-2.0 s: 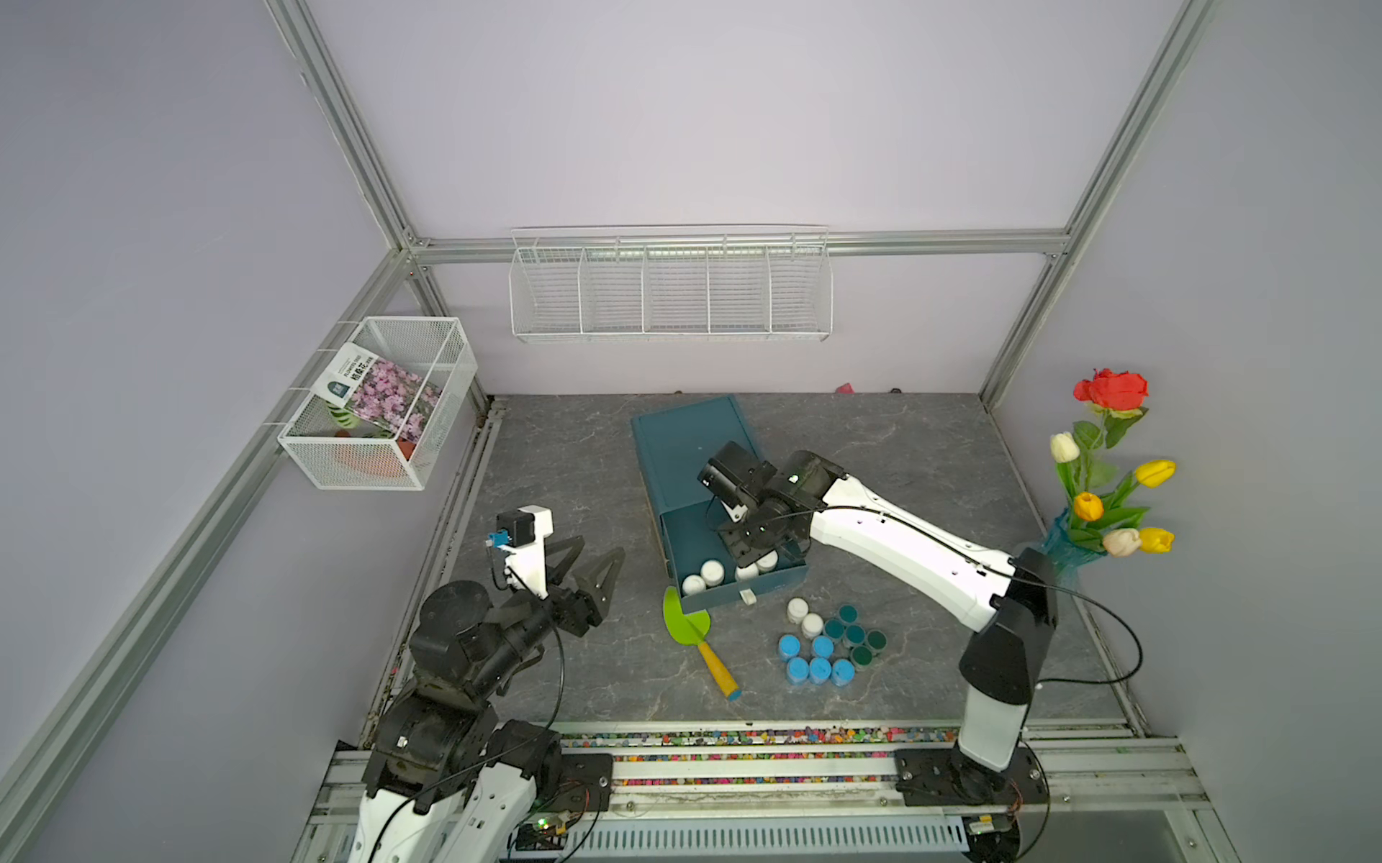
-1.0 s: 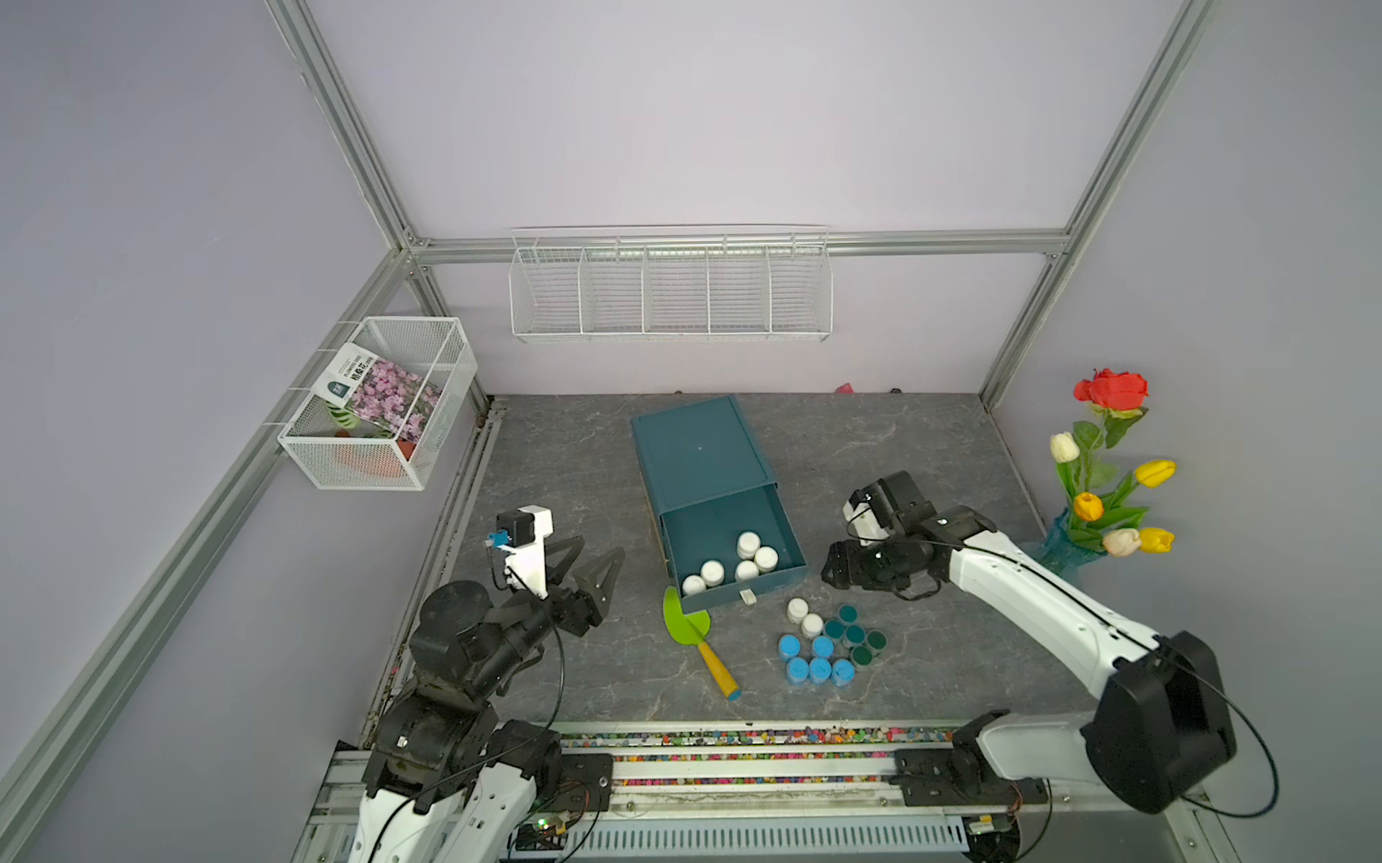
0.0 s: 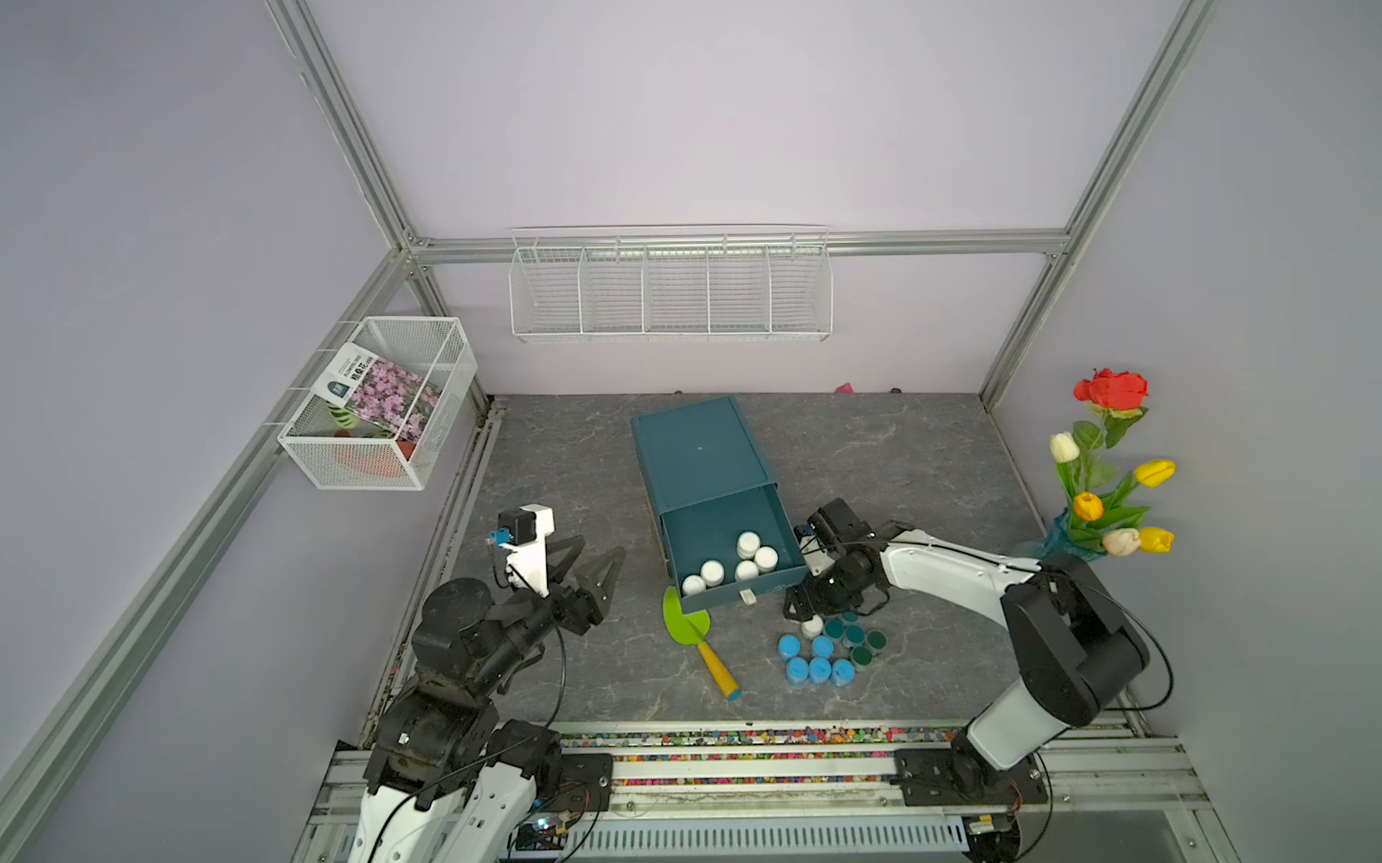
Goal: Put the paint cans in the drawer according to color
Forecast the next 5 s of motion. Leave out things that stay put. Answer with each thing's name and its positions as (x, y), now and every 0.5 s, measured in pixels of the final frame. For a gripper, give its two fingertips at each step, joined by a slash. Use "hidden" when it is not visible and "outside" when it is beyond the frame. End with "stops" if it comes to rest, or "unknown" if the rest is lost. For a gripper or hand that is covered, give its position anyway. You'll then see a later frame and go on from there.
white paint can: (797, 611) hidden hidden hidden hidden (760, 548) stops
right gripper: (786, 602)/(799, 619) (795, 591)/(805, 608) (798, 572)/(807, 592) (748, 522)/(761, 541) (714, 532)/(729, 550) (731, 539)/(746, 554) (735, 538)/(751, 556) (769, 492)/(784, 518) (829, 561)/(838, 583) (800, 592)/(813, 613) (795, 608)/(814, 626)

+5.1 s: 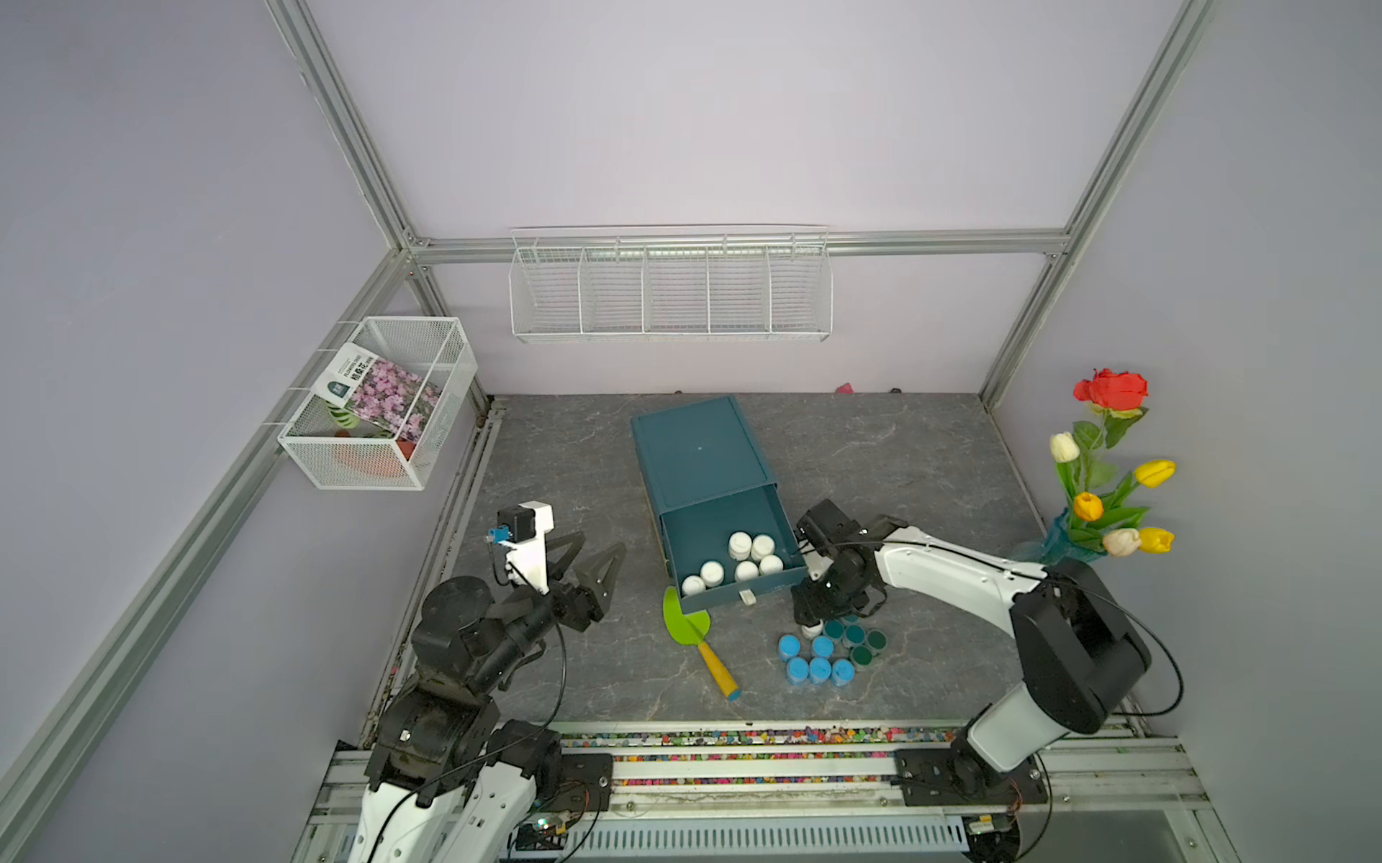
white paint can: (812, 626) (812, 624) hidden hidden hidden hidden hidden (723, 544) (723, 544) (723, 544) (720, 530)
right gripper: (795, 611)/(816, 628) (799, 613)/(816, 628) (801, 608)/(816, 624) (818, 548)/(829, 565) (723, 507)/(736, 526) (718, 512)/(732, 532) (712, 517)/(728, 538) (713, 533)/(729, 555) (723, 566)/(737, 588) (734, 600)/(745, 621) (734, 589)/(744, 609)

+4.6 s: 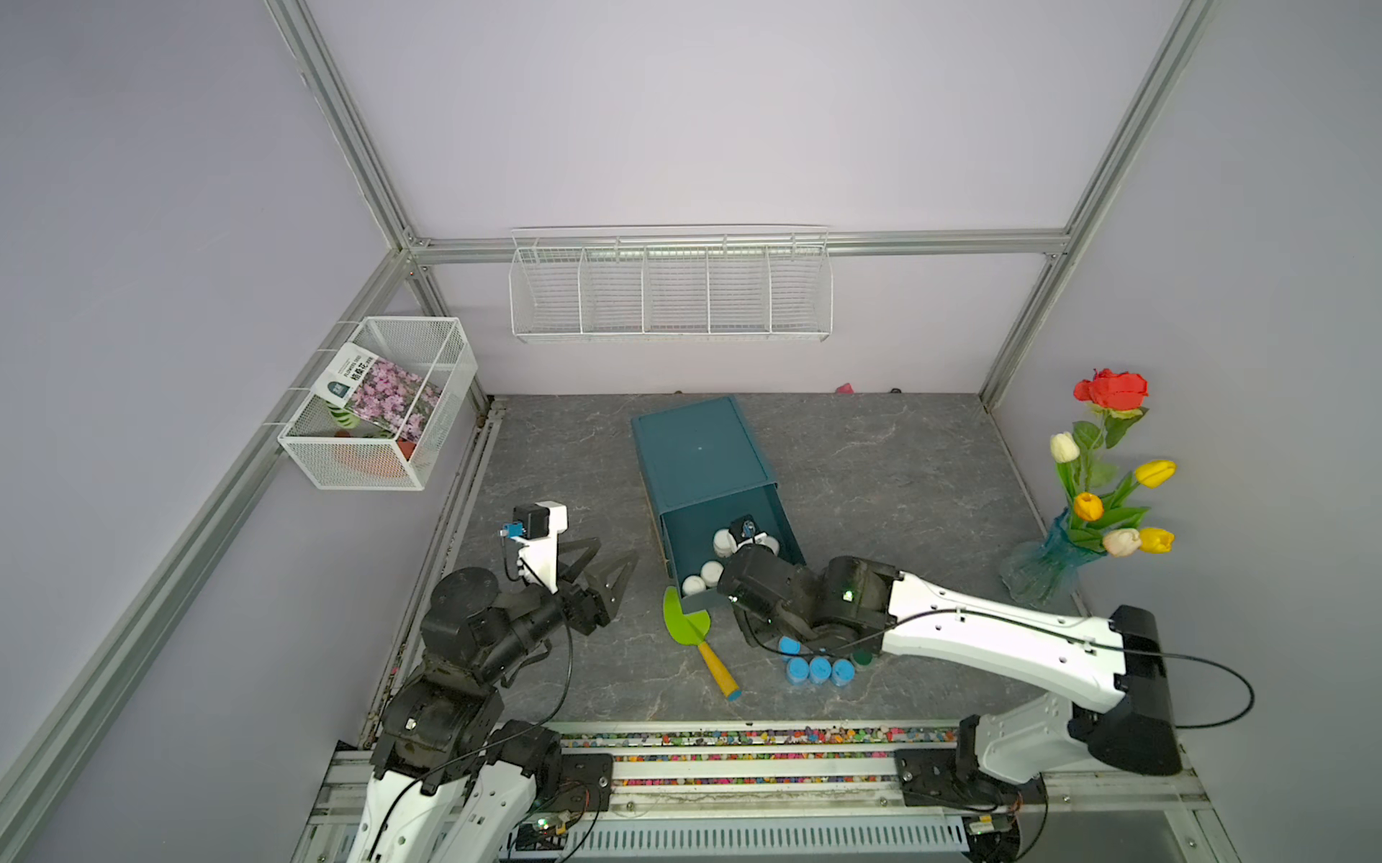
white paint can: (767, 546) hidden hidden hidden (756, 505) (756, 505) (756, 505) (755, 504) (750, 497) (745, 488) hidden
white paint can: (723, 544) (719, 526) (715, 508) (713, 505) (713, 505) (713, 505) (713, 505) (712, 504) (708, 498) (704, 490) hidden
white paint can: (745, 550) hidden hidden hidden (734, 509) (734, 509) (734, 509) (733, 508) (729, 501) (723, 492) hidden
teal drawer with white tab: (732, 546) (728, 531) (724, 517) (721, 511) (721, 511) (721, 511) (721, 511) (720, 510) (716, 499) (707, 480) (697, 461)
right gripper: (736, 606)/(747, 628) (733, 584)/(743, 605) (730, 562)/(739, 582) (723, 537)/(732, 554) (748, 555)/(762, 579) (745, 551)/(760, 571) (741, 546)/(755, 563) (738, 545)/(749, 559) (730, 535)/(740, 548) (720, 515)/(728, 528) (712, 498)/(719, 509)

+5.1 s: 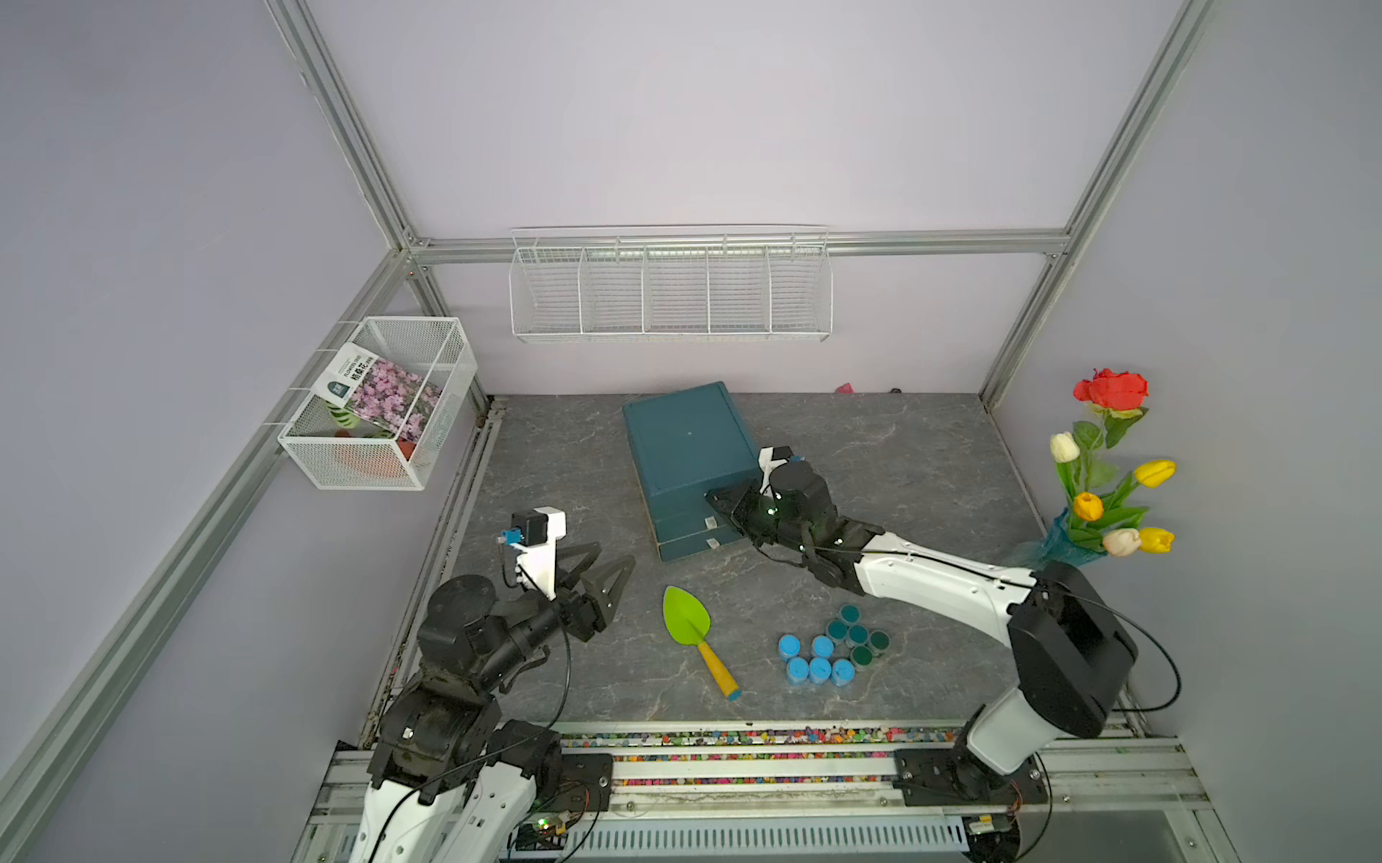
teal drawer with white tab: (697, 481) (697, 481) (697, 479) (697, 479) (703, 494) (718, 531) (725, 546) stops
right gripper: (710, 494)/(717, 505) (713, 513)/(723, 526) (705, 520)/(715, 533) (708, 518)/(715, 526) (719, 533)/(725, 542) (733, 572)/(740, 580) (742, 586)/(748, 594) (763, 577)/(773, 591) (816, 565)/(830, 585) (859, 583)/(879, 598) (841, 602)/(865, 614)

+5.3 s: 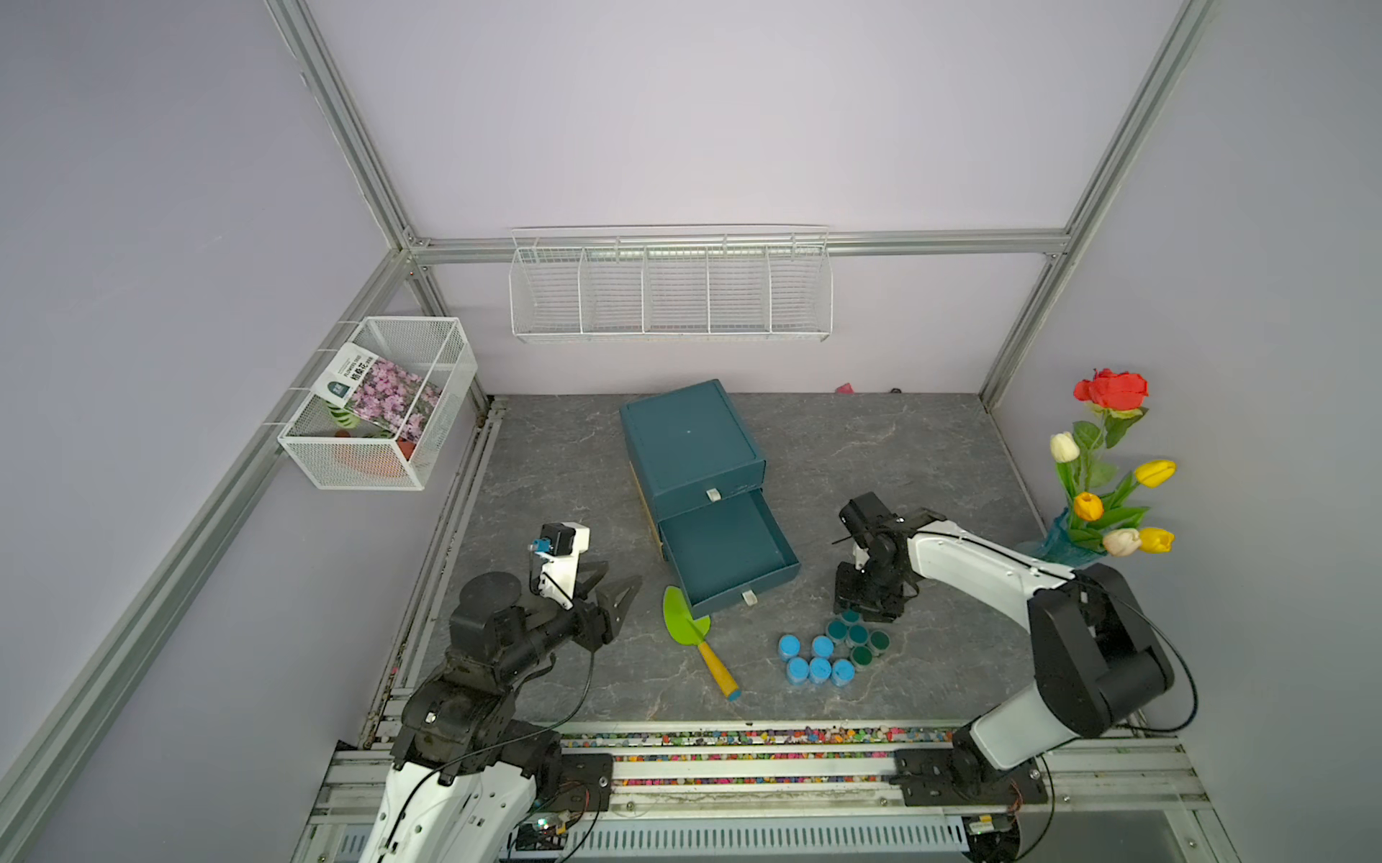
dark green paint can: (849, 615) hidden hidden hidden hidden hidden hidden hidden hidden (704, 576) (704, 576)
right gripper: (838, 606)/(862, 617) (843, 588)/(863, 599) (753, 559)/(770, 571) (713, 564)/(730, 579) (724, 543)/(743, 555) (722, 543)/(741, 555) (704, 554)/(721, 570) (693, 565)/(713, 581) (714, 564)/(739, 588) (830, 570)/(859, 615) (879, 605)/(910, 658)

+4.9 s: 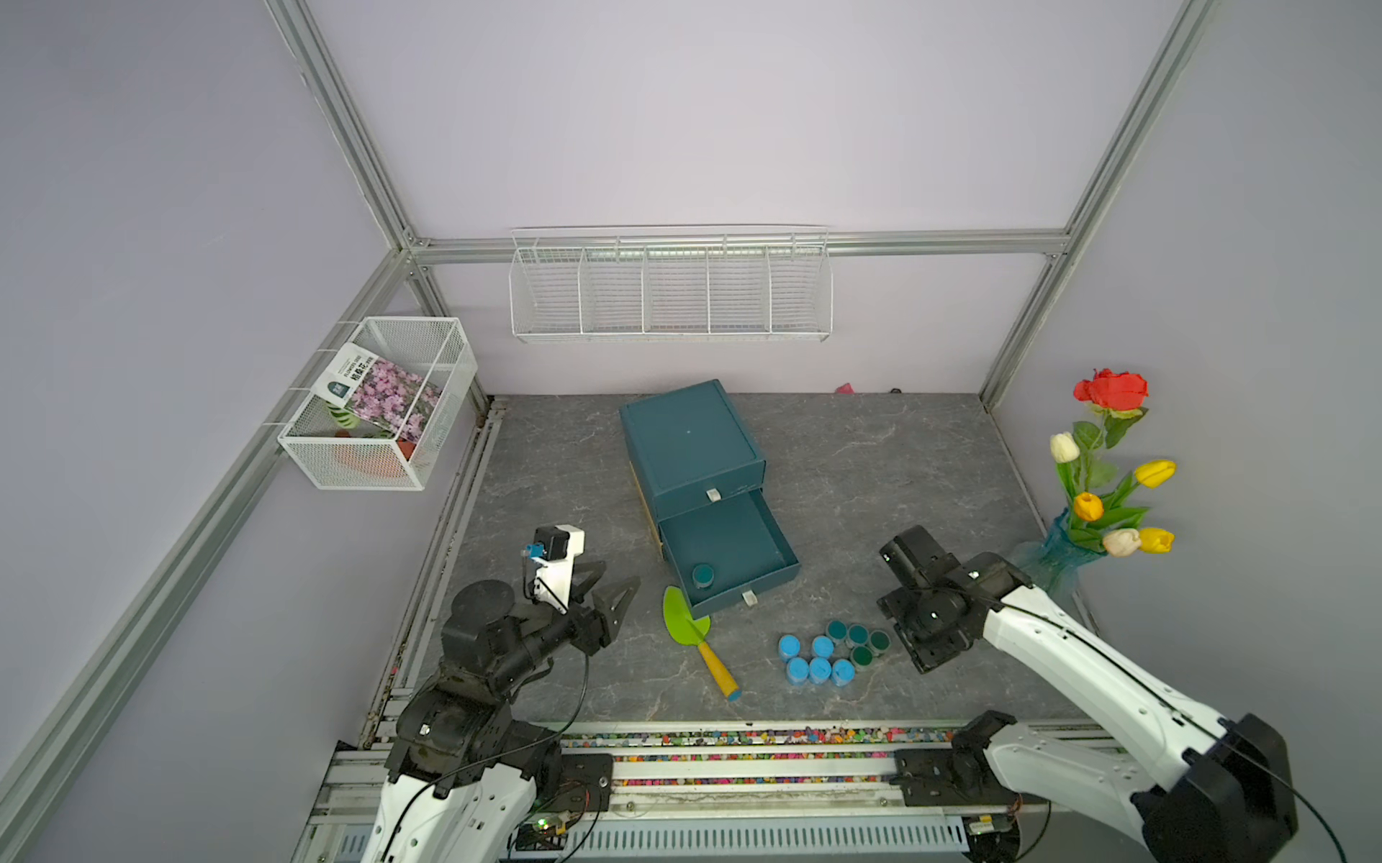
dark green paint can: (879, 641) (879, 641) (879, 641) (875, 583) hidden hidden hidden (717, 570) stops
right gripper: (881, 602)/(913, 658) (872, 617)/(899, 658) (869, 629)/(888, 655) (846, 566)/(866, 593) (758, 547)/(778, 569) (716, 542)/(734, 561) (704, 551)/(724, 571) (705, 554)/(729, 578) (730, 546)/(763, 584) (872, 559)/(907, 613) (857, 600)/(894, 647)

